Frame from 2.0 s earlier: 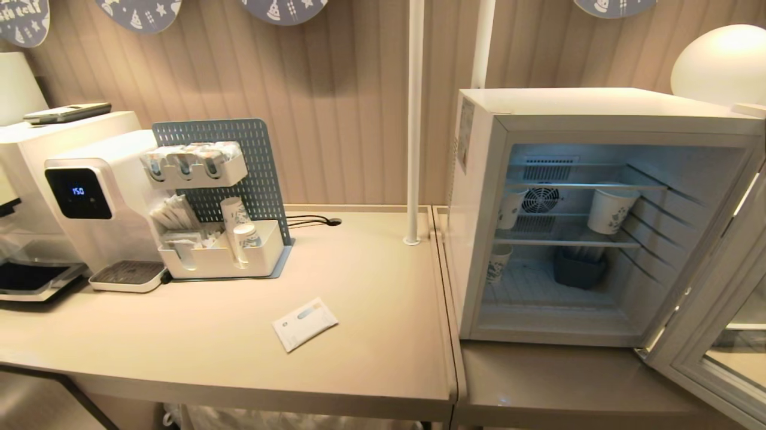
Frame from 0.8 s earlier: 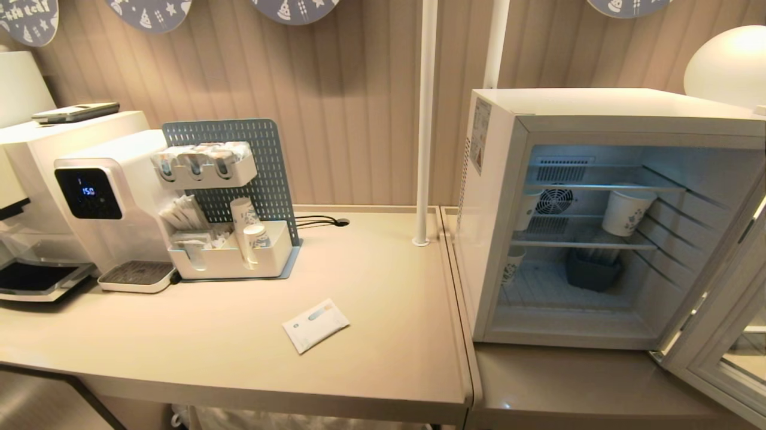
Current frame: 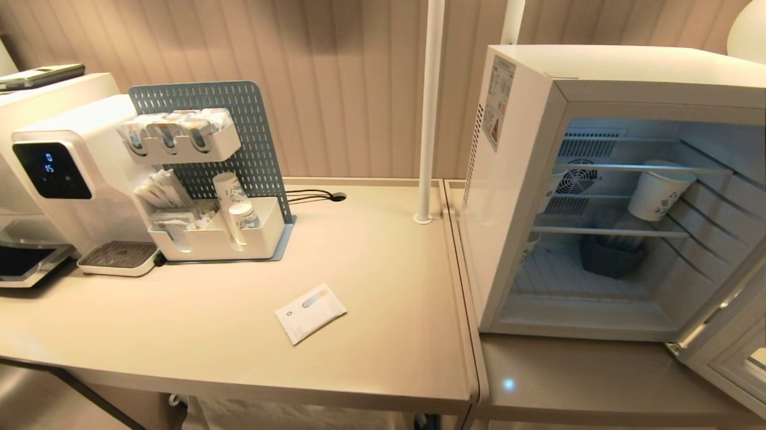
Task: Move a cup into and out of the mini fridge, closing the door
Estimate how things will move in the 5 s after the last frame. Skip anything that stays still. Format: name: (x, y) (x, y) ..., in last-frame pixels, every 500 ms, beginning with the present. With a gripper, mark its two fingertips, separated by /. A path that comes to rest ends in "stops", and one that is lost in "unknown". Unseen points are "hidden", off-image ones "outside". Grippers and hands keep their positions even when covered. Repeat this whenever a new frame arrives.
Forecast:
robot's right gripper: outside outside outside outside (664, 32)/(692, 31) (623, 58)/(648, 57) (630, 55)/(655, 54) (634, 49)/(666, 48) (625, 50)/(683, 49) (636, 46)/(708, 45) (719, 44)/outside

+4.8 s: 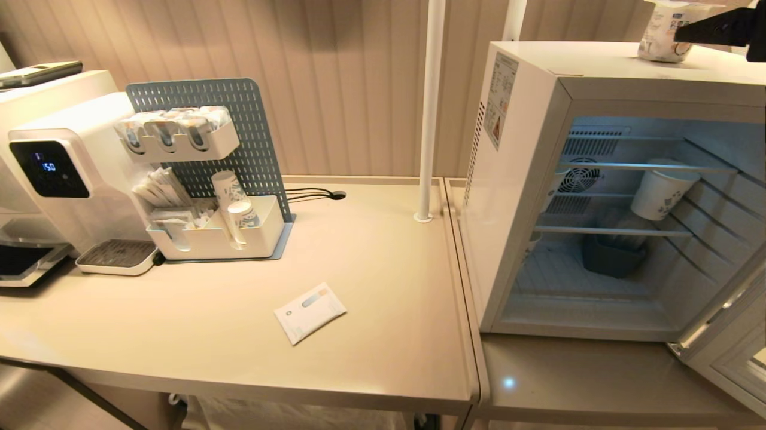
white yogurt cup: (674, 31) (673, 31) (669, 32) (669, 32) (669, 32) (667, 32) (634, 27) (592, 22) (573, 21) (545, 18) (489, 16)
mini fridge door with glass window: (744, 337) (744, 337) (744, 337) (744, 337) (744, 337) (744, 334) (738, 294) (729, 242) (720, 217) (708, 215) (680, 210)
robot's right gripper: (669, 44)/(751, 43) outside outside outside outside outside stops

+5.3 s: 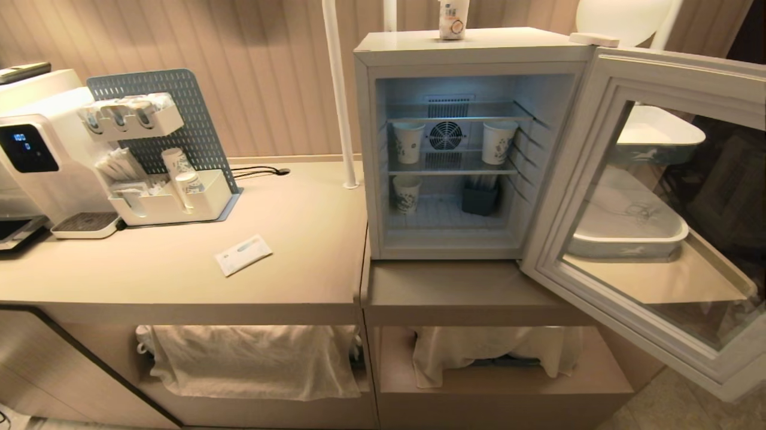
white yogurt cup: (454, 17) (419, 18) (372, 22) (333, 23) stops
mini fridge door with glass window: (661, 208) (638, 207) (604, 207) (579, 205) stops

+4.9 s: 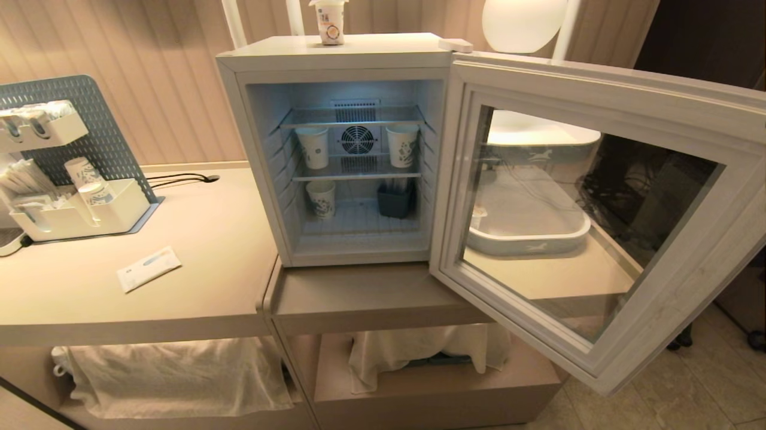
mini fridge door with glass window: (579, 205) (579, 205) (578, 205) (577, 207) (577, 207) (577, 207) (568, 212) (536, 231) (476, 238) (372, 208) (343, 177)
robot's right gripper: outside outside (758, 210)/(758, 210) outside outside outside (719, 204)/(718, 204) (622, 205)/(622, 205) (518, 191)/(518, 191) (411, 137)/(412, 137) (363, 180)/(364, 179)

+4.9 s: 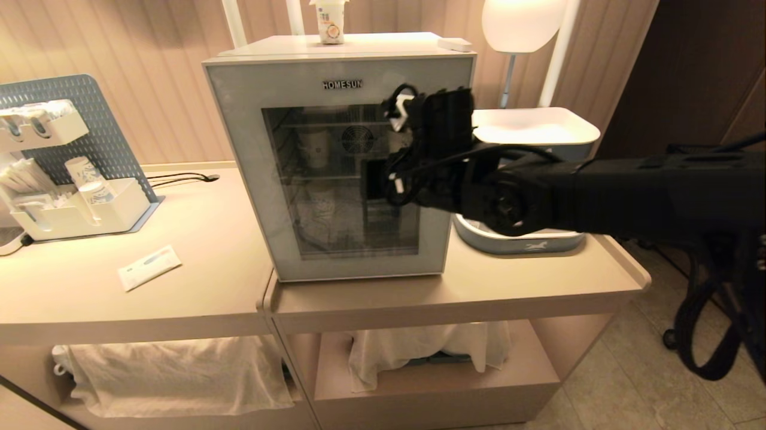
robot's right gripper: (367, 172)/(368, 172) (382, 176)/(384, 175) (619, 76)/(621, 76) outside outside outside stops

